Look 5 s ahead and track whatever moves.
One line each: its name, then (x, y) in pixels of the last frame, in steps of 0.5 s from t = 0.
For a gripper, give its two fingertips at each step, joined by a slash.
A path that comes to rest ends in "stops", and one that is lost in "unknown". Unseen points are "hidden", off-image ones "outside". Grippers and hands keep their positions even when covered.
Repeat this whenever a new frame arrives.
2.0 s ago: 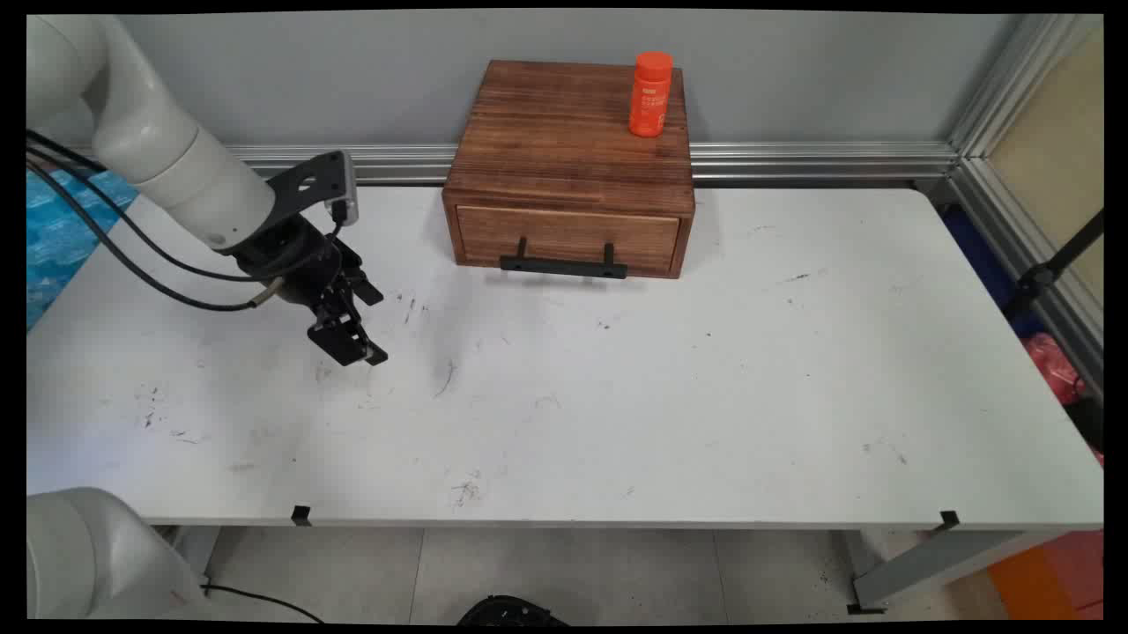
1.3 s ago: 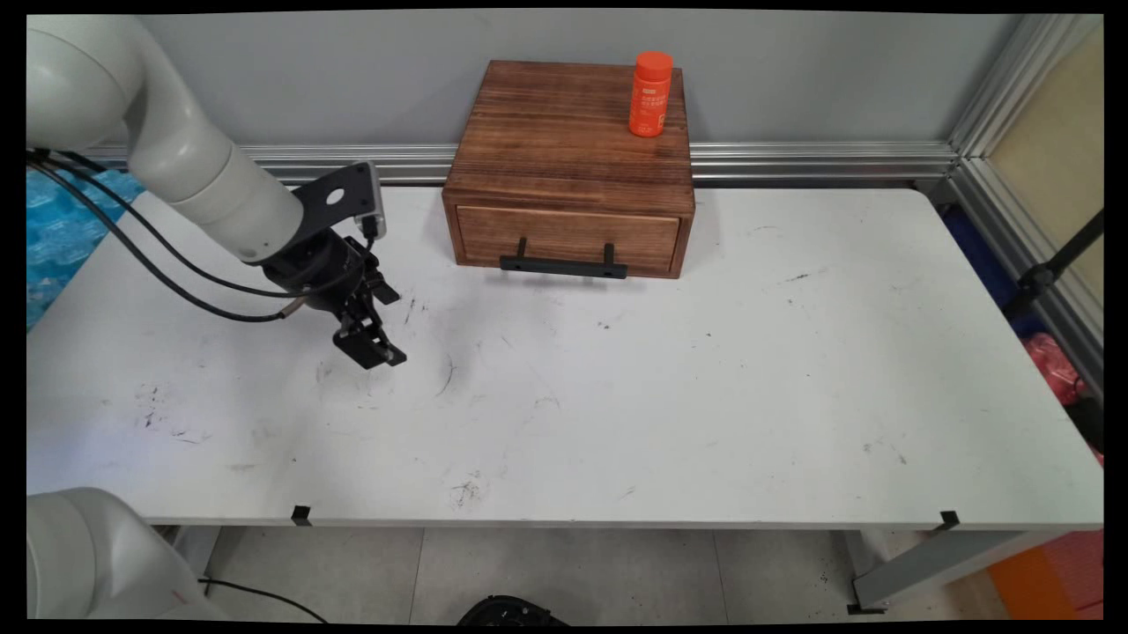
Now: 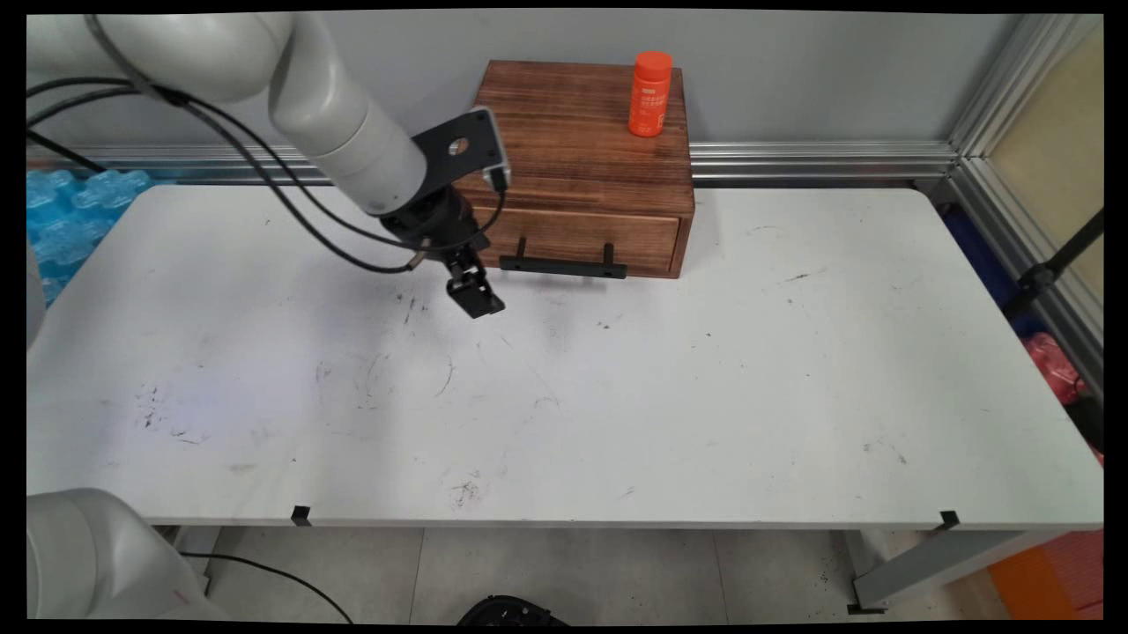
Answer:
black robot gripper: (497, 308)/(485, 245) (526, 297)/(514, 234) (532, 294)/(524, 232) (534, 292)/(533, 231) (540, 297)/(540, 235) (550, 300)/(548, 240) (558, 305)/(557, 247) (564, 319)/(562, 258) (570, 327)/(567, 265) (576, 338)/(572, 274) (579, 354)/(573, 287)

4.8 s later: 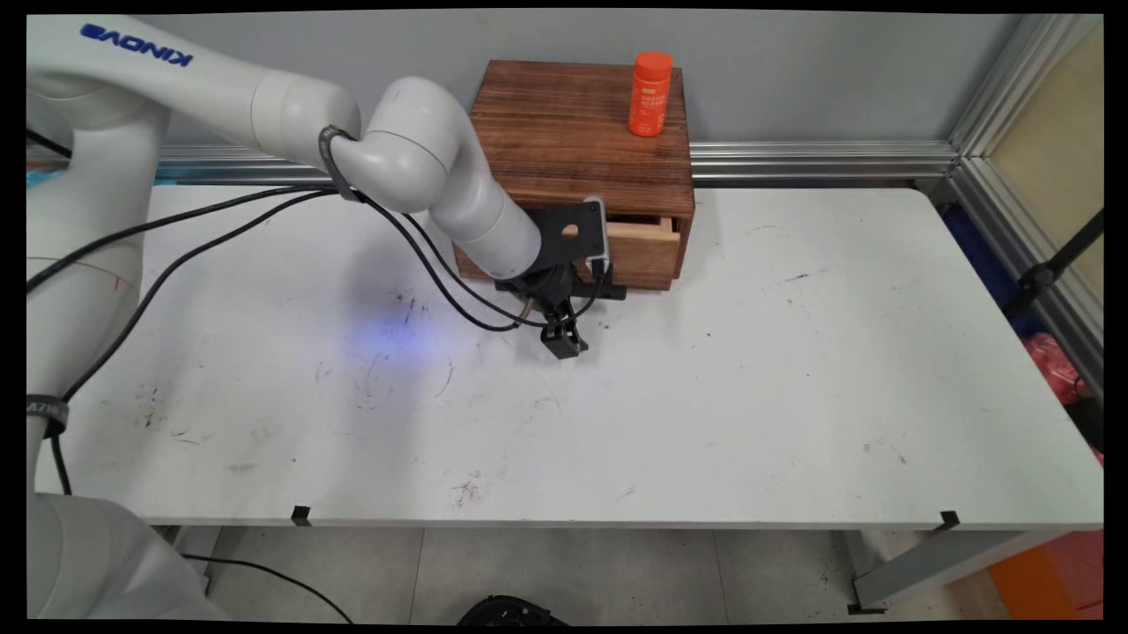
wooden drawer with black handle: (566, 248) (566, 253) (565, 257) (565, 261) (564, 264) (564, 270) (564, 271) (564, 272) (564, 274) (563, 278) (563, 283)
blue snack pack: hidden (539, 208) (539, 212) (538, 217) (538, 222) (536, 229) (536, 231) (536, 233) (536, 235) (534, 242) (533, 250)
orange and black snack bag: hidden (622, 210) (622, 214) (621, 218) (620, 222) (620, 229) (619, 231) (619, 233) (619, 235) (619, 242) (619, 250)
black robot gripper: (578, 347)/(573, 282) (580, 363)/(574, 295) (583, 371)/(576, 302) (586, 377)/(578, 309) (589, 384)/(580, 315) (572, 395)/(569, 326) (555, 398)/(561, 329) (553, 401)/(559, 331) (551, 405)/(556, 334) (545, 415)/(550, 343) (539, 426)/(544, 353)

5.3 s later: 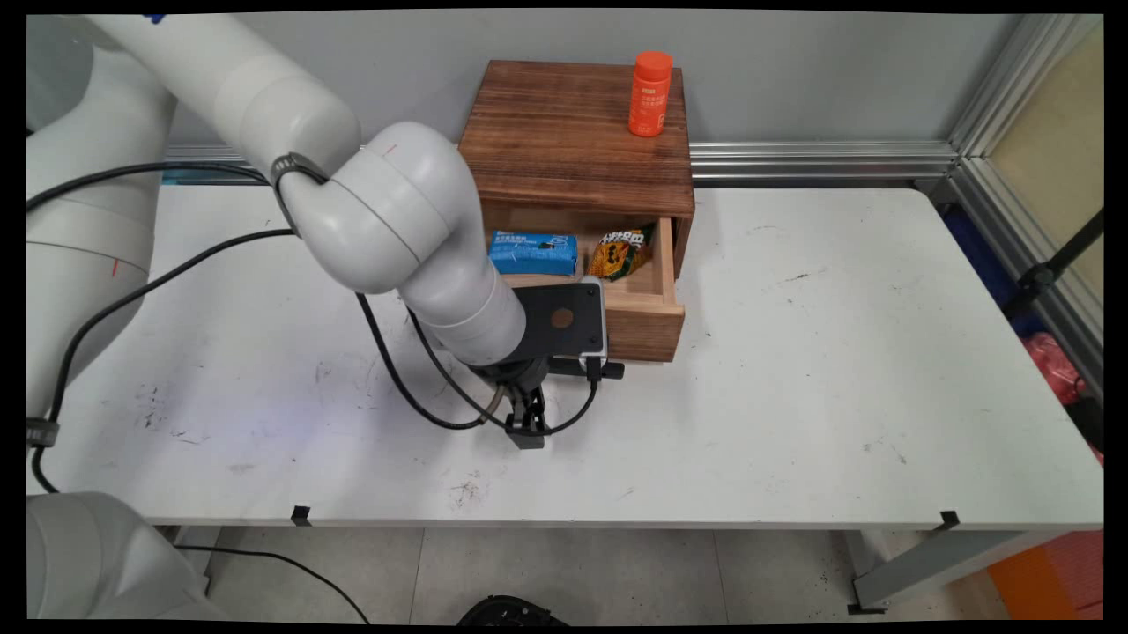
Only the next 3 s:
wooden drawer with black handle: (562, 285) (562, 290) (562, 294) (561, 300) (560, 307) (560, 315) (559, 323)
blue snack pack: (532, 254) (531, 262) (530, 269) (528, 276) (526, 286) (524, 297) (522, 307)
orange and black snack bag: (619, 254) (619, 262) (619, 269) (619, 276) (618, 286) (617, 298) (616, 309)
black robot gripper: (536, 432)/(541, 358) (533, 445)/(539, 370) (531, 455)/(537, 379) (528, 466)/(534, 389) (523, 482)/(530, 403) (519, 500)/(526, 419) (515, 518)/(522, 436)

